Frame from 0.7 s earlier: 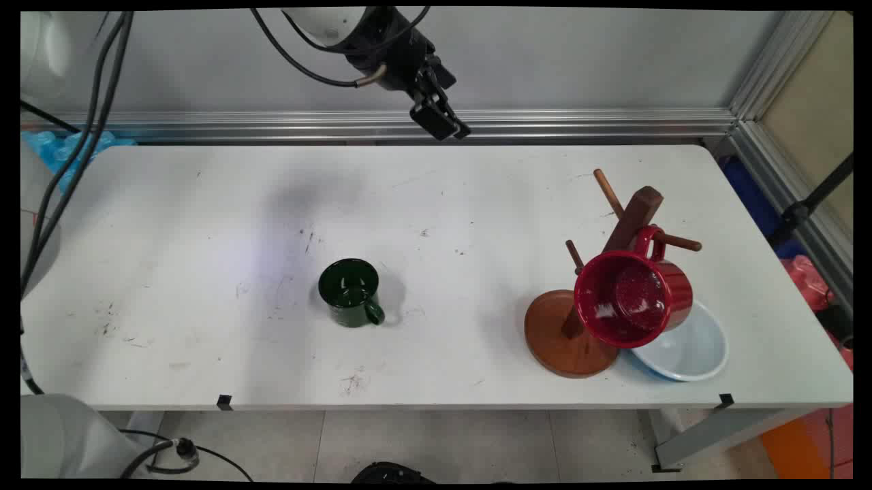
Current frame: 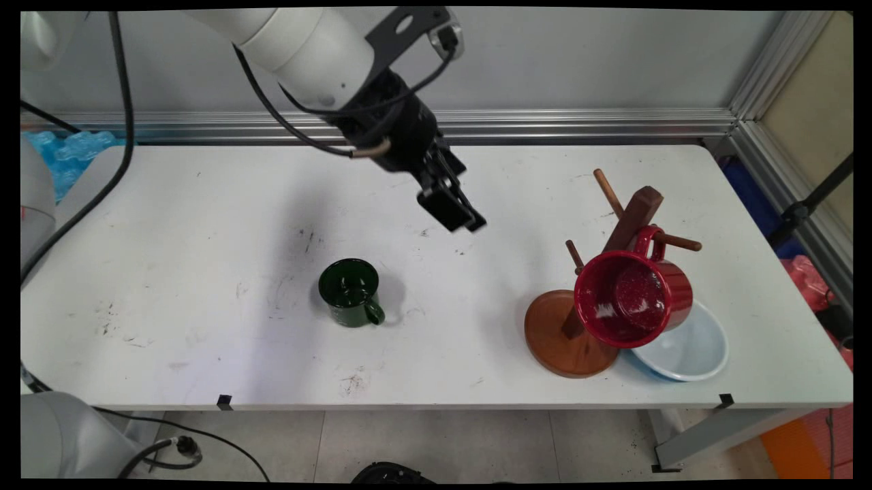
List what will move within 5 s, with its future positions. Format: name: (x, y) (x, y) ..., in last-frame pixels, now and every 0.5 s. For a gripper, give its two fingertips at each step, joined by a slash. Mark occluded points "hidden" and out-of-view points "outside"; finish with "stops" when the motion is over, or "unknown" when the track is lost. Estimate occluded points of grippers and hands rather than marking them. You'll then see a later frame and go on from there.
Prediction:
red mug: (634, 293) (634, 293) (634, 293) (634, 293) (634, 293) (634, 293) (635, 294) (640, 298) (647, 299) (673, 303) (718, 315)
wooden mug tree: (601, 280) (601, 280) (601, 280) (601, 280) (601, 280) (601, 280) (601, 281) (602, 283) (601, 284) (604, 291) (610, 301)
black robot gripper: (462, 226)/(478, 225) (525, 277)/(532, 263) (588, 324)/(585, 299) (647, 348)/(632, 314) (689, 370)/(665, 330) (690, 385)/(666, 341) (695, 382)/(673, 345) (685, 369)/(674, 351) (687, 364)/(679, 351) (715, 368)/(706, 356) (765, 382)/(755, 369)

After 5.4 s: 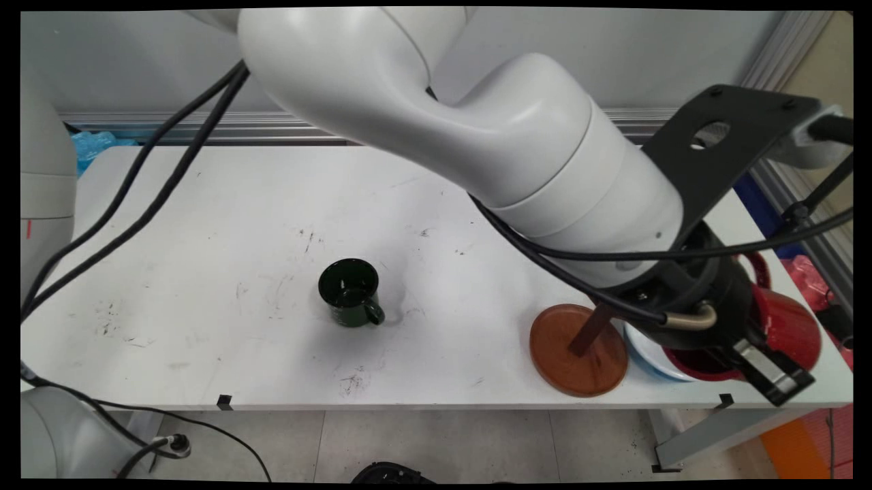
red mug: (743, 325) (764, 363) (762, 382) (680, 390) (567, 402) (477, 339) (431, 262) (419, 235) (411, 216) (408, 216) (404, 215)
black robot gripper: (794, 393)/(783, 380) (821, 404)/(810, 392) (824, 411)/(813, 399) (719, 420)/(711, 406) (571, 431)/(567, 415) (472, 361)/(472, 346) (421, 280)/(422, 269) (406, 254)/(408, 244) (396, 237)/(399, 227) (389, 238)/(399, 220) (381, 239)/(399, 212)

